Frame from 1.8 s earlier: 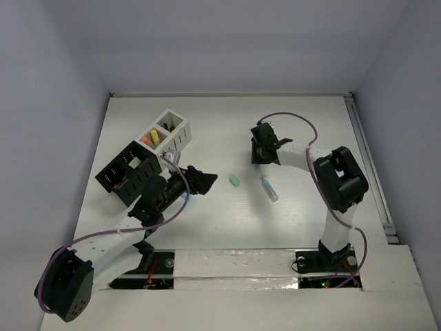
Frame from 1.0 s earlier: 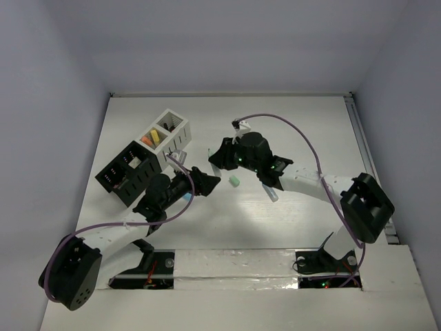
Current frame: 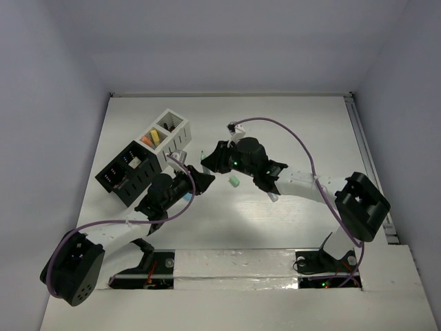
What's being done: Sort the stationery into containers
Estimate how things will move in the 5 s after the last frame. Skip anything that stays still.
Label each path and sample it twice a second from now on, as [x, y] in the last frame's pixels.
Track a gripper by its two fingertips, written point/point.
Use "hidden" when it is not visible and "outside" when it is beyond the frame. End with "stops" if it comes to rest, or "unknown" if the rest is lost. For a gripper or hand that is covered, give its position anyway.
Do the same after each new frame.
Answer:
left gripper: [215, 177]/[212, 179] [212, 177]/[210, 179] [209, 177]/[207, 179] [207, 179]/[204, 182] stops
right gripper: [201, 162]/[205, 165] [209, 166]/[213, 169] [217, 173]/[222, 175] [225, 192]/[232, 193] [233, 188]/[240, 191] [239, 183]/[247, 186] [238, 182]/[247, 184] [231, 183]/[241, 184] [225, 183]/[236, 183] stops

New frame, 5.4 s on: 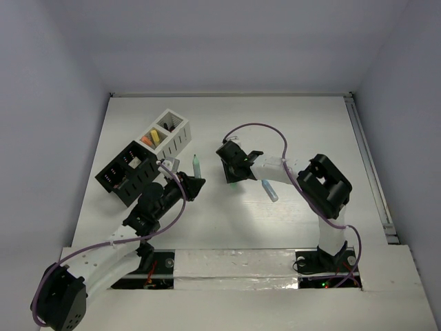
green highlighter: [197, 168] [197, 168] [200, 170] [211, 177] [212, 178] [210, 177] [209, 177] [207, 177] [207, 179] [207, 182] [208, 185]
green cap: [233, 181] [233, 181] [232, 168] [220, 152] [211, 158] [208, 160] [208, 162] [207, 165] [207, 167] [207, 170] [209, 174]
left gripper: [205, 179]/[203, 181] [205, 179]/[203, 181] [208, 181]/[206, 183] [217, 190]/[215, 191] [218, 190]/[216, 191] [216, 188]/[214, 190] [216, 190]/[214, 190] [215, 190]/[213, 191] [215, 192]/[213, 192] [214, 195]/[212, 195] [214, 199]/[211, 198]
right gripper: [227, 183]/[236, 181] [228, 183]/[236, 182] [229, 168]/[234, 170] [216, 145]/[220, 150] [207, 151]/[211, 155] [203, 152]/[208, 156] [202, 156]/[207, 159] [201, 158]/[205, 162] [202, 161]/[206, 164] [201, 165]/[205, 168] [205, 169]/[209, 172]

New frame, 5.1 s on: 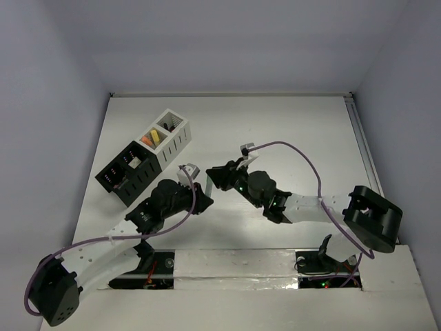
green highlighter: [209, 186] [206, 183] [206, 179] [193, 166] [176, 145] [155, 131] [157, 139] stops
green cap: [210, 175] [207, 172] [205, 168] [192, 156] hidden hidden [158, 136] stops
blue highlighter: hidden hidden hidden [269, 190] [269, 190] hidden hidden [269, 190] [269, 190] [270, 189] [252, 183]
left gripper: [214, 201]/[211, 199] [211, 197]/[208, 195] [213, 193]/[210, 192] [209, 176]/[189, 170] [192, 177]/[172, 173] [158, 174]/[149, 159] [161, 173]/[151, 159] [185, 175]/[168, 166] [205, 182]/[186, 176] [216, 188]/[194, 180] [222, 192]/[197, 178]
right gripper: [206, 170]/[209, 173] [204, 167]/[207, 170] [201, 162]/[205, 165] [187, 152]/[192, 154] [169, 127]/[174, 130] [146, 110]/[151, 114] [147, 124]/[153, 130] [213, 144]/[219, 155] [252, 170]/[261, 176] [264, 185]/[273, 184] [246, 178]/[252, 179]

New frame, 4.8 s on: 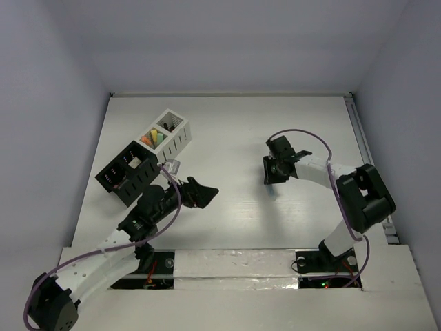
blue highlighter: [270, 188] [231, 177] [218, 177] [211, 176] [196, 171] [177, 161] [164, 158] [166, 159] [191, 167] [207, 172] [208, 170]
blue cap: hidden hidden hidden hidden hidden [186, 195] [186, 195] hidden hidden [228, 142] [218, 145]
left gripper: [218, 190]/[192, 177] [226, 194]/[203, 179] [223, 191]/[202, 176] [217, 189]/[208, 184] [204, 184]/[201, 185] [187, 175]/[184, 176] [175, 172]/[172, 172] [177, 172]/[174, 173] [199, 181]/[196, 182] [212, 185]/[210, 186] [213, 184]/[211, 185]
right gripper: [265, 184]/[271, 183] [225, 170]/[230, 173] [213, 171]/[218, 174] [206, 171]/[210, 173] [211, 170]/[216, 172] [197, 185]/[209, 190] [179, 200]/[189, 199] [185, 197]/[190, 198] [212, 162]/[216, 165] [225, 137]/[228, 140] [214, 139]/[217, 142]

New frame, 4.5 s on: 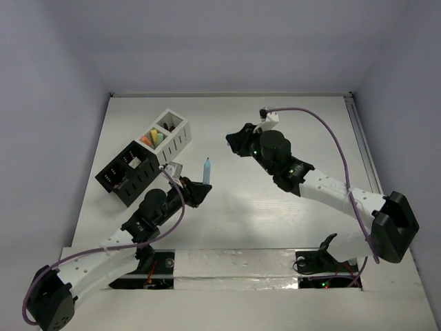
blue cap: [229, 142] [218, 144] [209, 147] [206, 150] [204, 151] [205, 151] [206, 151] [205, 153] [206, 154] [210, 155] [213, 154]
left gripper: [212, 185]/[209, 186] [213, 184]/[211, 185] [214, 183]/[211, 183] [212, 181]/[209, 182] [210, 182]/[208, 183] [211, 182]/[208, 183] [211, 181]/[208, 181] [210, 180]/[208, 181] [211, 180]/[208, 181] [211, 182]/[209, 181] [213, 182]/[203, 171]
right gripper: [225, 137]/[229, 140] [215, 139]/[218, 142] [205, 141]/[209, 144] [202, 144]/[205, 147] [201, 146]/[204, 149] [202, 146]/[205, 149] [202, 149]/[206, 150] [202, 150]/[205, 152] [203, 150]/[206, 152] [207, 152]/[211, 154] [210, 152]/[213, 154]

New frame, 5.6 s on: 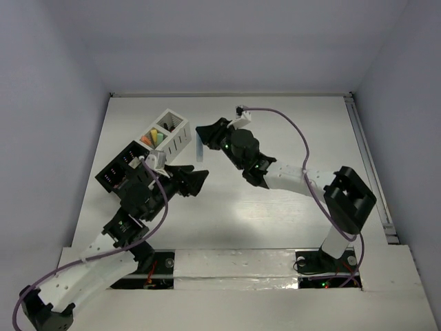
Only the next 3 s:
blue highlighter: [200, 147] [176, 129] [157, 133] [152, 136] hidden [153, 139] [153, 139]
blue cap: [199, 133] [173, 116] [153, 120] [146, 124] [150, 132] stops
left gripper: [209, 171]/[194, 166] [178, 170]/[155, 161] [171, 170]/[152, 159] [168, 169]/[150, 158] [166, 168]/[150, 158] [165, 166]/[150, 158] [165, 164]/[150, 157]
right gripper: [196, 128]/[199, 131] [169, 111]/[173, 114] [148, 118]/[153, 119] [142, 122]/[147, 123] [143, 132]/[153, 144] [158, 138]/[176, 128] [222, 144]/[242, 136]

